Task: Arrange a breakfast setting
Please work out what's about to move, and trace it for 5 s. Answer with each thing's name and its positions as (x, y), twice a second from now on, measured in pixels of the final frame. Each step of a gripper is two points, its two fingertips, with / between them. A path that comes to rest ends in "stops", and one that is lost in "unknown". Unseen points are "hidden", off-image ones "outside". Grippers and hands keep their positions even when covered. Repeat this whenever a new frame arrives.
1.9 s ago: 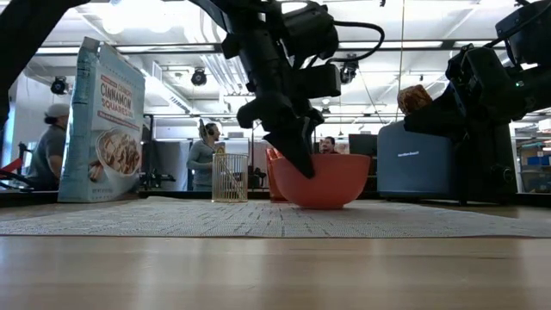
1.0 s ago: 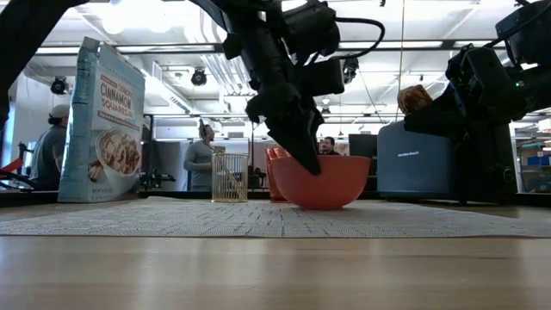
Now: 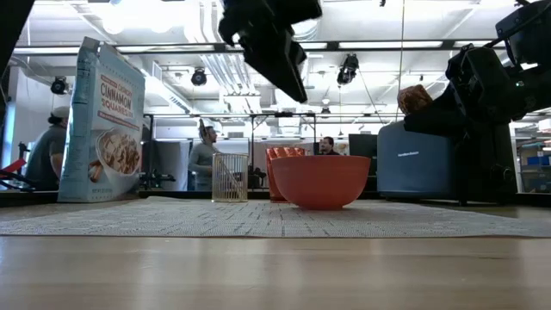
robot's left gripper: (303, 102)/(300, 100) (260, 95)/(256, 94) (165, 120)/(160, 116) (73, 137)/(71, 128) outside outside outside outside outside outside outside

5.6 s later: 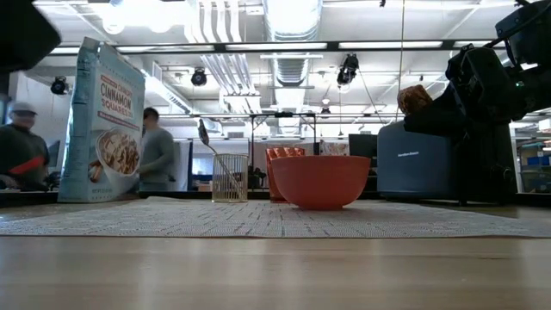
red bowl: (320, 182) (323, 182) (326, 182) (329, 182) (333, 182) stops
pink plate: hidden hidden (150, 173) (173, 177) (203, 182) (226, 188) (224, 196) (222, 201) stops
grey woven placemat: (275, 216) (279, 216) (282, 215) (285, 215) (289, 215) stops
robot's left gripper: outside outside (195, 139)/(196, 139) (238, 190)/(239, 189) (261, 176)/(262, 176) (253, 186)/(256, 186) (258, 180)/(271, 176) (256, 148)/(269, 146) (217, 135)/(228, 140) (178, 144)/(190, 147) (180, 144)/(196, 142)

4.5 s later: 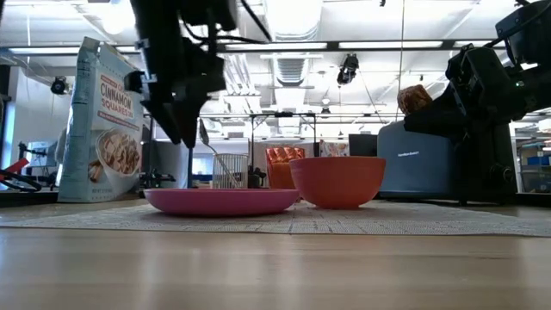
light blue cereal bag: (104, 126) (104, 126) (104, 126) (104, 126) (104, 126) (104, 126) (104, 126) (107, 126) (113, 127) (121, 128) (119, 128)
robot's left gripper: (178, 144)/(190, 147) (180, 144)/(196, 142) (154, 149)/(173, 148) (103, 142)/(129, 145) (58, 133)/(89, 142) (48, 139)/(81, 147) (44, 138)/(85, 147) (66, 139)/(104, 145) (88, 152)/(123, 156) (105, 154)/(138, 157) (92, 141)/(127, 148)

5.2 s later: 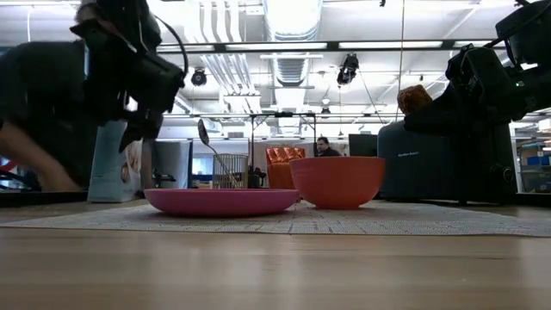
light blue cereal bag: (119, 128) (119, 128) (121, 128) (120, 128) (118, 127) (120, 125) (121, 125) (121, 125) (113, 120) (104, 110) (107, 96)
robot's left gripper: (84, 142)/(118, 151) (84, 147)/(118, 154) (95, 151)/(131, 156) (95, 155)/(132, 158) (96, 161)/(131, 163) (100, 160)/(132, 163) (108, 162)/(129, 164) (112, 168)/(134, 169) (100, 168)/(124, 168) (73, 146)/(99, 149) (71, 125)/(98, 129)

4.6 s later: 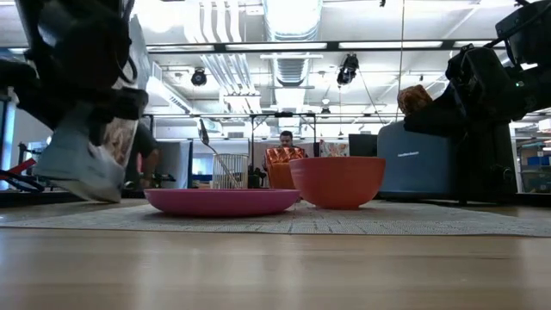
light blue cereal bag: (102, 108) (108, 93) (141, 76) (174, 49) (186, 40) (186, 58) (190, 62) (196, 66) (205, 67) (214, 60) (239, 45)
robot's left gripper: (68, 139)/(95, 144) (78, 121)/(104, 125) (106, 93)/(129, 95) (129, 44)/(143, 41) (131, 15)/(137, 3) (127, 36)/(128, 22) (125, 23)/(124, 0) (135, 25)/outside (147, 16)/outside (156, 11)/outside outside

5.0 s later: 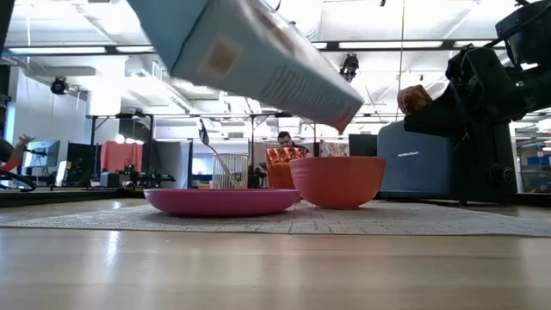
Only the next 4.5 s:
light blue cereal bag: (239, 45) (258, 43) (269, 40) (277, 41) (280, 43) (278, 43) (275, 45) (274, 46) (276, 46) (279, 46)

